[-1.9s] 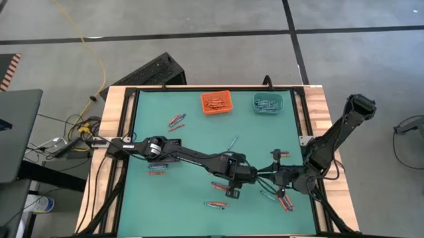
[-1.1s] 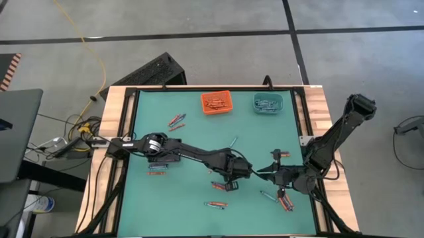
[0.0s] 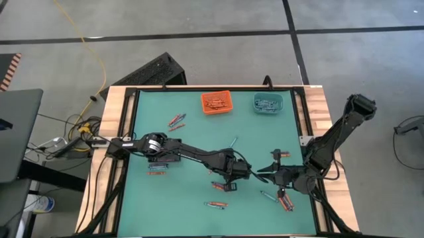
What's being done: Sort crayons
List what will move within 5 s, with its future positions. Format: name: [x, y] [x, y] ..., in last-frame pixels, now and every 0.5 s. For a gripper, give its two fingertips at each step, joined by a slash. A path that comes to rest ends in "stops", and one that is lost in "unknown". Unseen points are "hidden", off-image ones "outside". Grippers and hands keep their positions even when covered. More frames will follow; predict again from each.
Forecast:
robot's left gripper: [230, 168]/[230, 169] [226, 159]/[226, 160] [198, 147]/[199, 148] [168, 145]/[168, 146] [160, 151]/[161, 152] [161, 151]/[161, 154] [170, 151]/[171, 157] [168, 175]/[169, 181] [160, 174]/[160, 181] [164, 168]/[165, 174] [165, 166]/[165, 170]

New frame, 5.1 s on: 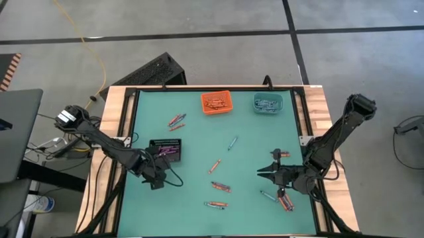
blue crayon: hidden hidden hidden hidden [200, 163] [229, 122] [258, 99] [268, 95] [267, 98] [266, 102] [266, 103]
robot's left gripper: [165, 166]/[165, 170] [166, 167]/[166, 170] [165, 170]/[165, 171] [171, 174]/[171, 174] [201, 162]/[201, 162] [228, 117]/[228, 118] [265, 95]/[265, 96] [270, 93]/[270, 93] [268, 92]/[269, 95] [269, 93]/[271, 97] [251, 87]/[252, 92]
robot's right gripper: [258, 174]/[258, 171] [258, 174]/[258, 171] [258, 174]/[258, 171] [258, 174]/[258, 171] [258, 174]/[258, 171] [258, 164]/[258, 161] stops

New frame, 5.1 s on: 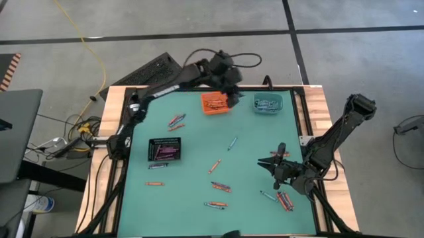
orange crayon: [221, 188] [221, 188] [221, 188] [221, 188] [221, 188] [222, 189] [223, 187] [227, 179] [230, 170] [233, 165] hidden
robot's left gripper: [241, 90]/[243, 94] [203, 122]/[204, 127] [219, 164]/[220, 169] [214, 161]/[216, 166] [221, 186]/[220, 190] [221, 187]/[220, 191] [220, 187]/[219, 190] [219, 185]/[219, 186] [226, 183]/[226, 183] [229, 138]/[229, 139] [217, 102]/[217, 102]

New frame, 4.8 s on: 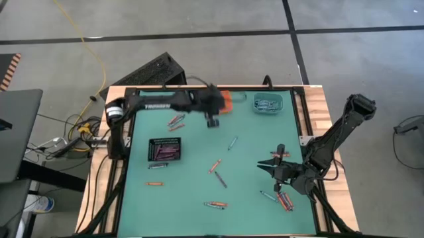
robot's left gripper: [221, 108]/[221, 108] [214, 101]/[215, 101] [214, 97]/[214, 100] [202, 91]/[203, 96] [172, 95]/[173, 99] [178, 125]/[178, 129] [176, 138]/[176, 142] [177, 142]/[177, 146] stops
robot's right gripper: [258, 165]/[258, 162] [258, 165]/[258, 162] [258, 165]/[258, 162] [258, 165]/[258, 162] [254, 159]/[255, 156] [250, 161]/[250, 158] [277, 165]/[277, 162] [287, 190]/[290, 188] [288, 200]/[290, 198] [286, 199]/[290, 197] [287, 199]/[293, 195]

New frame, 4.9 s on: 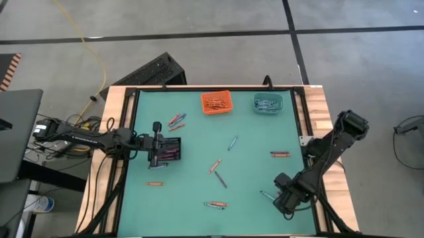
robot's right gripper: [287, 201]/[293, 196] [286, 200]/[290, 196] [282, 193]/[285, 191] [278, 197]/[281, 194] [286, 201]/[288, 198] [284, 195]/[284, 194] [268, 163]/[268, 163] [228, 117]/[228, 117] [215, 101]/[215, 100] [218, 100]/[219, 96] [228, 136]/[229, 131]

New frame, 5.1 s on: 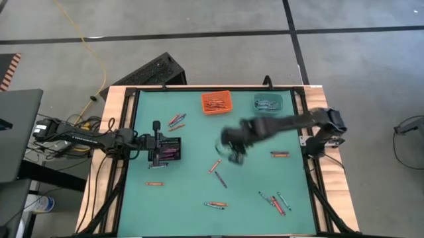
blue crayon: [266, 198] hidden hidden hidden hidden hidden hidden hidden hidden hidden [266, 106]
robot's left gripper: [177, 141]/[177, 145] [177, 144]/[177, 148] [177, 144]/[177, 148] [177, 143]/[177, 147] [177, 143]/[177, 147] [177, 143]/[177, 147] [177, 143]/[177, 147] [177, 142]/[177, 145] [177, 141]/[177, 145] [177, 146]/[177, 150] [182, 161]/[181, 165]
robot's right gripper: [233, 147]/[235, 143] [255, 196]/[257, 192] [260, 203]/[262, 199] [263, 200]/[266, 196] [263, 196]/[263, 195] [248, 174]/[248, 174] [249, 126]/[249, 126] [263, 102]/[263, 102] [268, 105]/[268, 103] [255, 115]/[256, 112] [239, 152]/[239, 149]

